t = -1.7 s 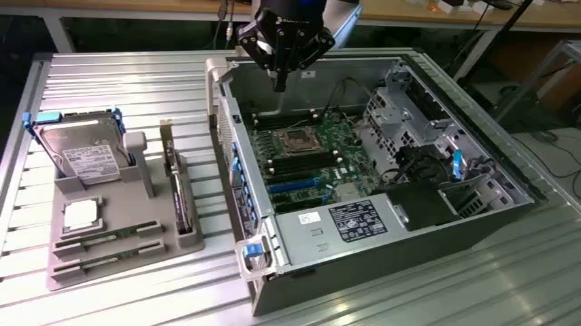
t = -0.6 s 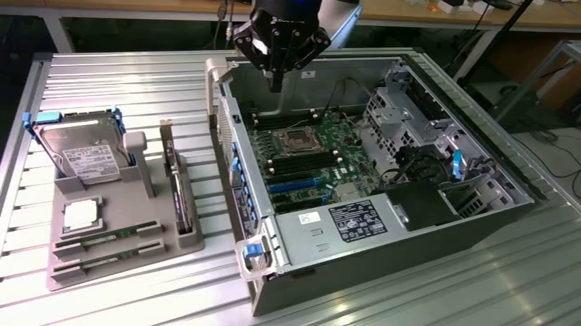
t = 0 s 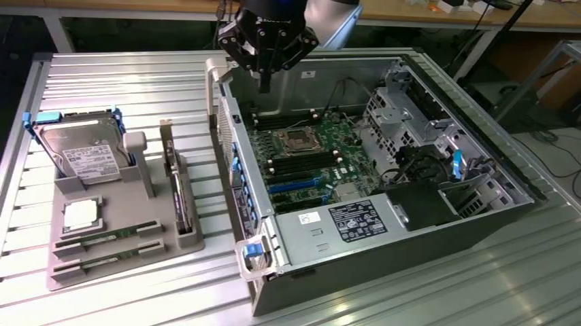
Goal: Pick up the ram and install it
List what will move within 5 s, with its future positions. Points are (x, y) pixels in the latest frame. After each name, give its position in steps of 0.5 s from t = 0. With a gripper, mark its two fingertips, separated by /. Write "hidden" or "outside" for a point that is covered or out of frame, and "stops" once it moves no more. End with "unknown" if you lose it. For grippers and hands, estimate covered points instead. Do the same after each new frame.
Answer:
gripper: (265, 91)/(264, 91) (247, 92)/(246, 92) (227, 93)/(226, 93) (210, 95)/(209, 95) (195, 96)/(195, 97) (181, 99)/(181, 99) (167, 101)/(167, 101) (146, 103)/(146, 103) (136, 104)/(133, 105) (122, 106)/(109, 107) (111, 107)/(90, 109)

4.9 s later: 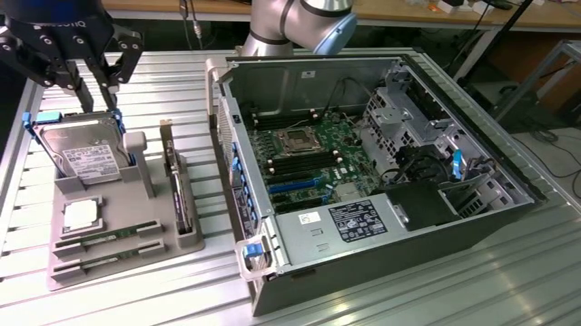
gripper: (113, 107)/(93, 109) (98, 109)/(77, 110) (96, 109)/(75, 111) (96, 109)/(75, 111) (96, 109)/(75, 111) (96, 108)/(75, 111) (95, 107)/(74, 111) (93, 107)/(73, 112) (92, 106)/(72, 113) stops

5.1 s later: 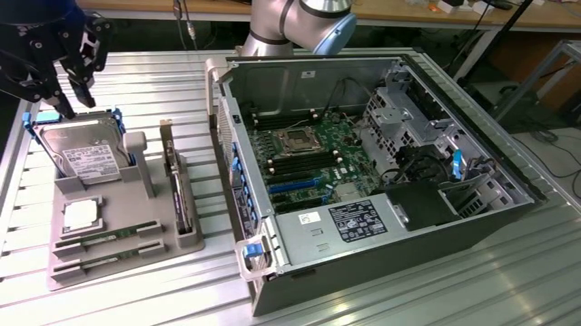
gripper: (88, 105)/(71, 114) (87, 105)/(71, 115) (84, 105)/(71, 116) (82, 105)/(71, 117) (80, 105)/(71, 118) (78, 106)/(72, 119) (78, 107)/(74, 120) (80, 124)/(78, 137) (81, 150)/(79, 164) (83, 164)/(81, 179) (86, 169)/(84, 184)

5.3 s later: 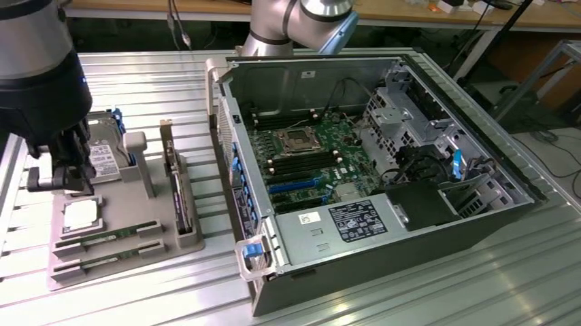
gripper: (88, 175)/(86, 190) (90, 191)/(88, 206) (92, 203)/(91, 219) (95, 217)/(95, 233) (98, 227)/(99, 242) (101, 233)/(103, 253) (104, 238)/(107, 258) (107, 239)/(110, 259) (110, 239)/(113, 258) (112, 242)/(114, 261) (113, 245)/(115, 264)

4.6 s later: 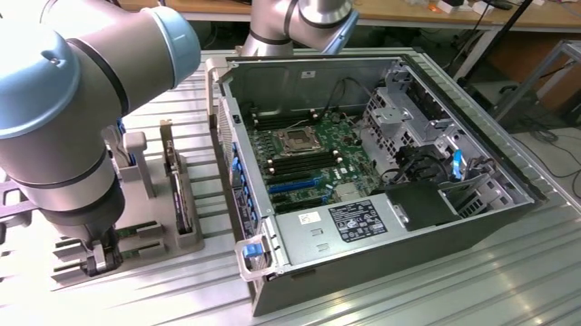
green RAM stick: (108, 258) (108, 258) (108, 258) (108, 258) (108, 258) (108, 259) (108, 259) (108, 259) (107, 257) (104, 253) (101, 248)
gripper: (112, 243)/(115, 262) (113, 246)/(115, 265) (114, 249)/(116, 267) (114, 249)/(116, 268) (114, 252)/(116, 265) (115, 257)/(115, 261) (115, 257)/(115, 260) (115, 257)/(115, 260) (115, 257)/(115, 260) (112, 253)/(112, 256) (106, 246)/(107, 249)

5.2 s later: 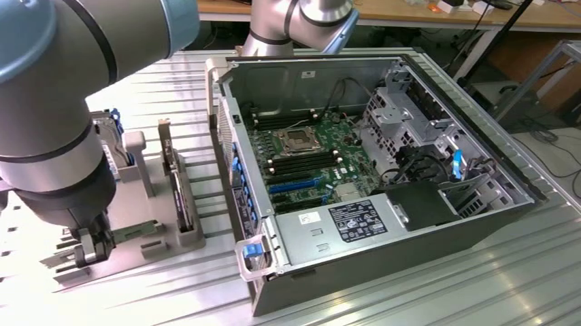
green RAM stick: (99, 245) (93, 240) (87, 232) (77, 218) (69, 203) (74, 188) (83, 181) (91, 177) (112, 174) (140, 168) (159, 158)
gripper: (105, 244)/(105, 247) (100, 237)/(100, 241) (94, 229)/(95, 233) (84, 215)/(84, 219) (77, 202)/(77, 206) (84, 186)/(83, 190) (98, 179)/(98, 182) (103, 175)/(103, 179) (125, 171)/(125, 174) (147, 166)/(147, 170) (166, 156)/(166, 159)

